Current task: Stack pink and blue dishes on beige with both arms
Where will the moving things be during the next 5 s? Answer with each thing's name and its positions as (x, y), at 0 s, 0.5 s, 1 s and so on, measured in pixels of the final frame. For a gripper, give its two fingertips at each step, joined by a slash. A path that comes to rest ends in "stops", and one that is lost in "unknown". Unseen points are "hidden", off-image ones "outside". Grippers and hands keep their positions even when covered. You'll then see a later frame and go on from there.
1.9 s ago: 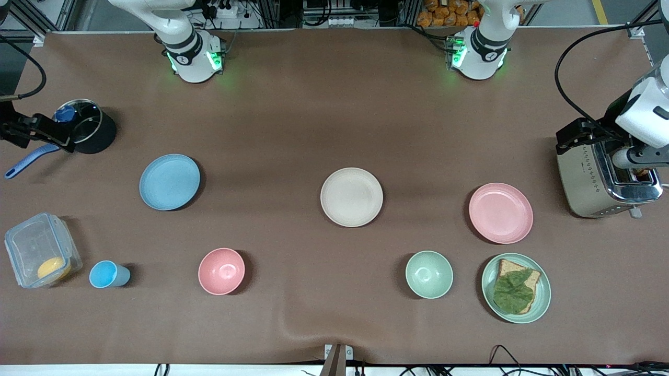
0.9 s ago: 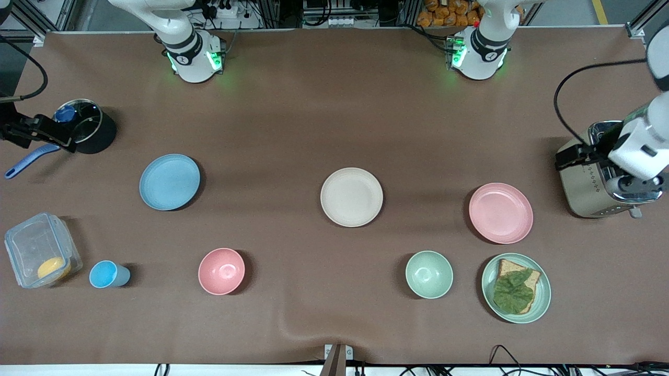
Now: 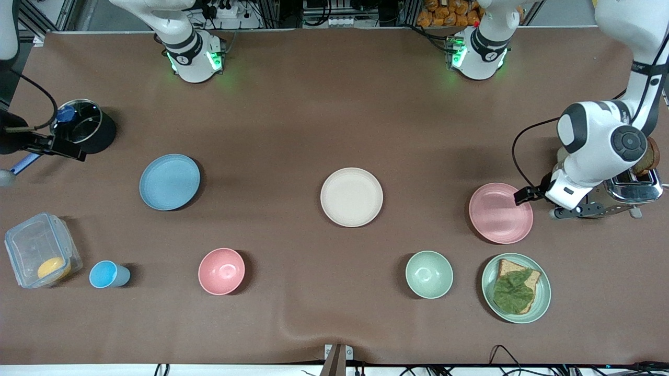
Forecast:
pink plate: (501, 213) (501, 213) (501, 213) (497, 214) (490, 216) (460, 212) (408, 201) (358, 190) (355, 192) stops
blue plate: (169, 182) (169, 182) (169, 182) (169, 182) (169, 182) (169, 182) (173, 184) (176, 187) (179, 187) (184, 187) (211, 187)
robot's left gripper: (518, 203)/(546, 199) (514, 207)/(540, 203) (516, 206)/(541, 202) (522, 206)/(532, 204) (527, 212)/(529, 212) (491, 207)/(493, 207) (426, 191)/(427, 191) (387, 185)/(388, 185) (381, 187)/(383, 187) (380, 188)/(381, 188) (376, 190)/(385, 189)
robot's right gripper: (45, 151)/(84, 157) (80, 167)/(113, 172) (100, 179)/(127, 177) (116, 187)/(140, 185) (132, 192)/(155, 188) (134, 194)/(156, 189) (146, 193)/(152, 191) (147, 191)/(148, 191) (146, 192)/(147, 191) (152, 190)/(153, 190) (164, 188)/(164, 188)

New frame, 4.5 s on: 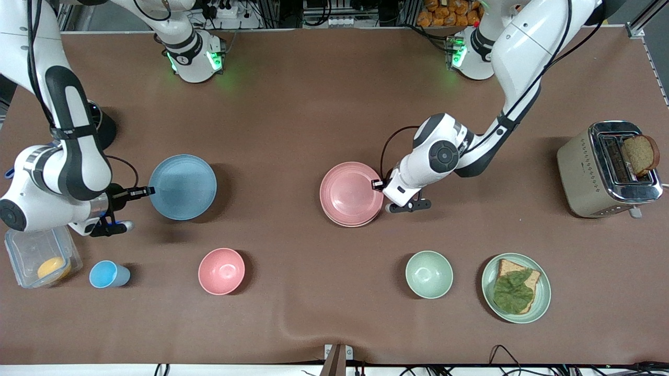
blue plate: (183, 187) (210, 187) (238, 187) (277, 186) (324, 186) (344, 191) (349, 193) stops
robot's left gripper: (380, 188)/(381, 188) (377, 190)/(385, 189) (391, 198)/(419, 194) (475, 187)/(512, 180) (510, 166)/(553, 158) (529, 164)/(573, 158) (542, 163)/(589, 158) (549, 160)/(594, 157) stops
robot's right gripper: (152, 190)/(153, 190) (163, 188)/(164, 188) (193, 186)/(194, 186) (244, 180)/(245, 181) (296, 179)/(297, 180) (314, 185)/(315, 185) (319, 188)/(320, 188) (315, 187)/(332, 189) (281, 194)/(306, 200) (209, 199)/(237, 207) (129, 198)/(161, 203)

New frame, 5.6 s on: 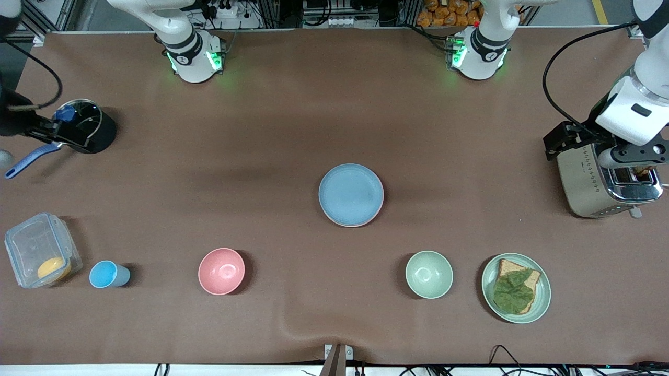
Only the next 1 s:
robot's left gripper: (550, 157)/(595, 154) (542, 149)/(586, 147) (544, 144)/(588, 142)
robot's right gripper: (54, 141)/(92, 148) (41, 135)/(80, 142) (39, 137)/(79, 142)

